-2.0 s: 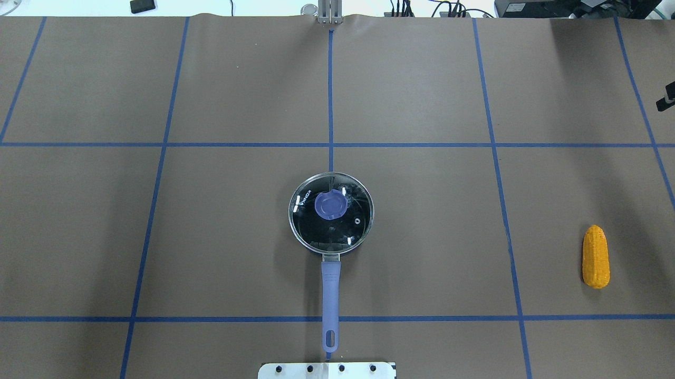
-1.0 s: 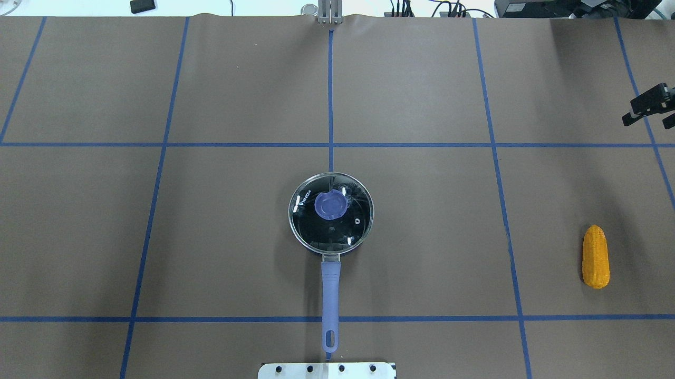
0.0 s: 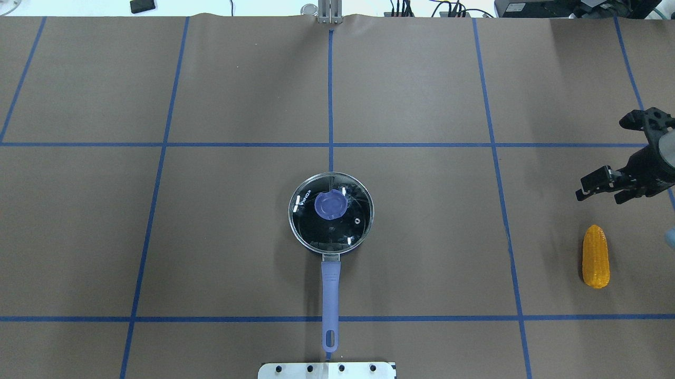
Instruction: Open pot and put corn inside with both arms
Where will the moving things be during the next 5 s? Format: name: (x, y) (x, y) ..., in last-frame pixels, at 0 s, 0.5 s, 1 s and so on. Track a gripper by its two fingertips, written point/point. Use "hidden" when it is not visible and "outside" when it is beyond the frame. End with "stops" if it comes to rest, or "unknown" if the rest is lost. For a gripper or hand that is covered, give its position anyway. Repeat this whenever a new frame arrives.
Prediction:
yellow corn cob: (596, 257) (596, 257) (596, 257) (596, 257) (596, 257) (596, 257) (596, 257) (596, 257) (593, 254) (588, 241) (582, 228)
robot's left gripper: outside outside/(47, 122) (52, 134)/(108, 130) (102, 142)/(157, 137) (141, 141)/(195, 133) (179, 143)/(232, 133) (221, 152)/(272, 141) (237, 161)/(286, 151) (257, 168)/(305, 158) (281, 177)/(328, 167) (301, 187)/(346, 177)
robot's right gripper: (578, 196)/(615, 198) (588, 222)/(627, 222) (581, 233)/(620, 233) (577, 241)/(615, 242) (585, 250)/(620, 251) (589, 254)/(619, 254) (586, 255)/(613, 256) (585, 255)/(606, 256) (585, 252)/(600, 253) (583, 243)/(598, 244) (573, 224)/(589, 226)

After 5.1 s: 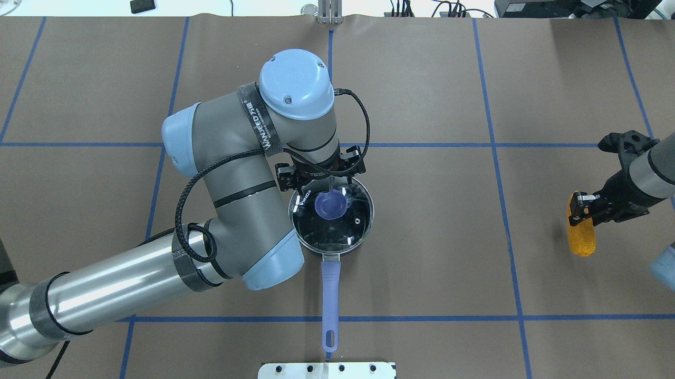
glass lid with blue knob: (331, 213) (331, 213) (331, 213) (330, 213) (324, 214) (274, 211) (190, 200) (126, 197) (79, 202) (72, 207) (71, 208)
yellow corn cob: (581, 225) (578, 222) (578, 221) (577, 218) (566, 208) (517, 187) (444, 174) (381, 183) (337, 187) (325, 198) (326, 217)
robot's left gripper: (303, 189)/(347, 179) (305, 197)/(349, 188) (308, 205)/(350, 197) (313, 206)/(343, 200) (314, 205)/(345, 200) (259, 206)/(291, 204) (173, 188)/(205, 191) (104, 184)/(133, 189) (59, 190)/(87, 197) (51, 195)/(79, 202) (52, 195)/(79, 202)
robot's right gripper: (572, 222)/(588, 224) (570, 219)/(586, 221) (569, 218)/(585, 220) (568, 217)/(583, 219) (559, 205)/(575, 208) (510, 169)/(527, 172) (435, 166)/(452, 169) (371, 174)/(389, 178) (330, 178)/(347, 180) (319, 189)/(335, 190) (313, 189)/(340, 191)

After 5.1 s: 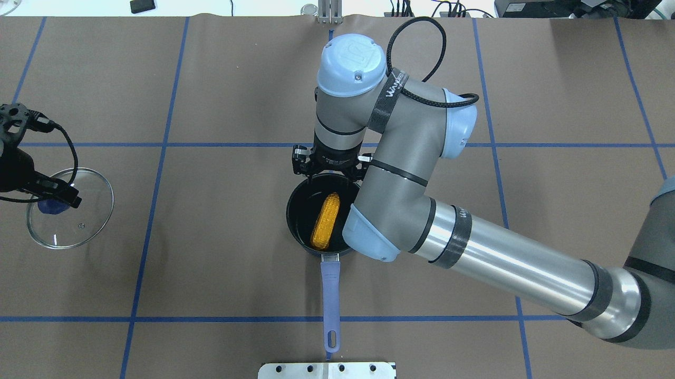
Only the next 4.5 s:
glass lid with blue knob: (71, 208) (67, 210) (60, 210) (55, 210) (57, 210) stops
robot's left gripper: (51, 195)/(78, 203) (50, 196)/(75, 204) (42, 198)/(67, 206) (38, 198)/(62, 206) (40, 198)/(63, 206) (42, 197)/(66, 205) (38, 189)/(70, 200) (1, 163)/(34, 172) outside outside
robot's right gripper: (314, 180)/(349, 184) (385, 129)/(429, 133) (475, 97)/(517, 96) (539, 92)/(579, 87) (547, 93)/(586, 88) (548, 94)/(586, 88) (548, 93)/(587, 87) (565, 86)/(605, 82) (587, 85)/(628, 82) (631, 102)/(674, 101)

